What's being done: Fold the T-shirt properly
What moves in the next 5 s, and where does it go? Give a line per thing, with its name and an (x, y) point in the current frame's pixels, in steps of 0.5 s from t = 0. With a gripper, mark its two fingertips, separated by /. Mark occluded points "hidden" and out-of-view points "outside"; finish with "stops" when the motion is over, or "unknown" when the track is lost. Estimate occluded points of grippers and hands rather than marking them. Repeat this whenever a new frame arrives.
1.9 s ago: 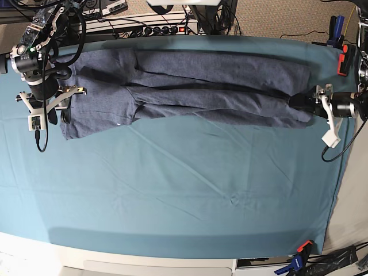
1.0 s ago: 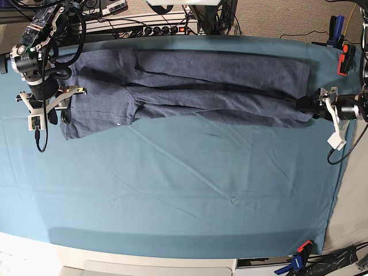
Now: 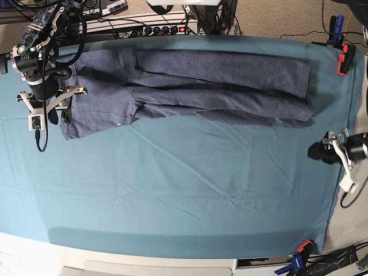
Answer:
robot's left gripper: (323, 161)/(311, 157) (316, 119)/(304, 115) (304, 111)/(293, 108) (300, 107)/(290, 104) (295, 102)/(291, 101) (288, 106)/(286, 105) stops

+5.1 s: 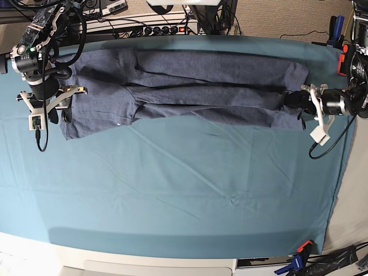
dark blue T-shirt: (177, 90) (177, 90) (172, 90) (162, 89) (152, 88) (146, 88) (144, 89) (142, 88) stops
robot's left gripper: (288, 106)/(286, 105) (288, 106)/(286, 105) (274, 116)/(272, 114) (254, 101)/(253, 98) (228, 101)/(226, 98) (192, 95)/(190, 91) (180, 99)/(178, 96) (167, 90)/(166, 87) (168, 91)/(163, 80) (160, 93)/(155, 81) (180, 137)/(180, 136)

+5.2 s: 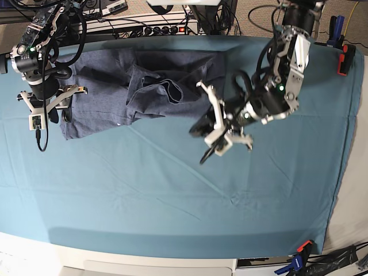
robot's left gripper: (194, 137)/(194, 136) (189, 97)/(188, 96) (146, 71)/(145, 70) (163, 106)/(163, 105) (195, 88)/(194, 87) (181, 75)/(181, 75) (175, 81)/(175, 80) (171, 68)/(171, 67) (146, 79)/(145, 79) (153, 95)/(153, 95) (156, 106)/(155, 105)

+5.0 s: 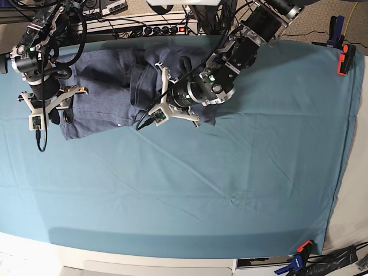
robot's left gripper: (156, 106)/(155, 105) (157, 142)/(157, 141) (236, 165)/(236, 165) (286, 99)/(286, 98) (317, 86)/(317, 86) (314, 83)/(313, 83) (312, 82)/(312, 82) stops
robot's right gripper: (72, 115)/(61, 116) (70, 114)/(59, 115) (52, 110)/(41, 110) (54, 94)/(43, 94) (48, 94)/(37, 94) (48, 99)/(39, 96) (28, 107)/(18, 100) (71, 106)/(61, 103) (56, 105)/(47, 100) (63, 105)/(54, 100) (63, 101)/(53, 96)

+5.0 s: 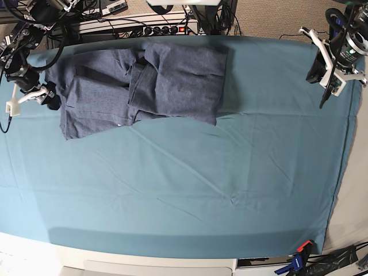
dark blue T-shirt: (140, 86) (140, 86) (141, 86) (142, 86) (143, 86) (148, 86) (161, 85) (180, 85) stops
robot's right gripper: (63, 101)/(53, 96) (72, 103)/(63, 97) (82, 102)/(73, 97) (86, 97)/(78, 93) (83, 96)/(82, 96) (75, 117)/(74, 117) (144, 93)/(143, 94) (202, 81)/(201, 82) (212, 77)/(203, 85) (253, 49)/(248, 64) (230, 81)/(229, 83)

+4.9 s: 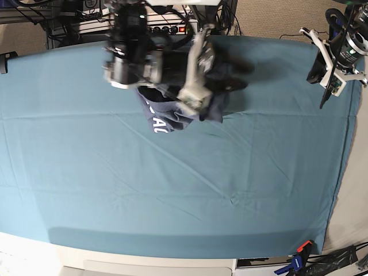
dark blue T-shirt: (182, 84) (182, 84) (182, 84) (182, 84) (182, 84) (182, 84) (182, 84) (183, 85) (185, 87) (189, 90) (189, 89)
robot's left gripper: (312, 81)/(311, 80) (290, 84)/(289, 84) (195, 58)/(195, 57) (159, 70)/(154, 53) (158, 83)/(153, 67) (165, 93)/(160, 77) (169, 93)/(167, 88) (178, 83)/(177, 82) (207, 87)/(206, 86) (211, 55)/(210, 54) (211, 47)/(210, 45)
robot's right gripper: (247, 63)/(242, 77) (123, 111)/(123, 111) (67, 99)/(67, 99) (67, 92)/(67, 92) (67, 89)/(67, 89) (68, 89)/(67, 89) (68, 89)/(67, 89) (68, 89)/(67, 89) (69, 90)/(68, 90) stops

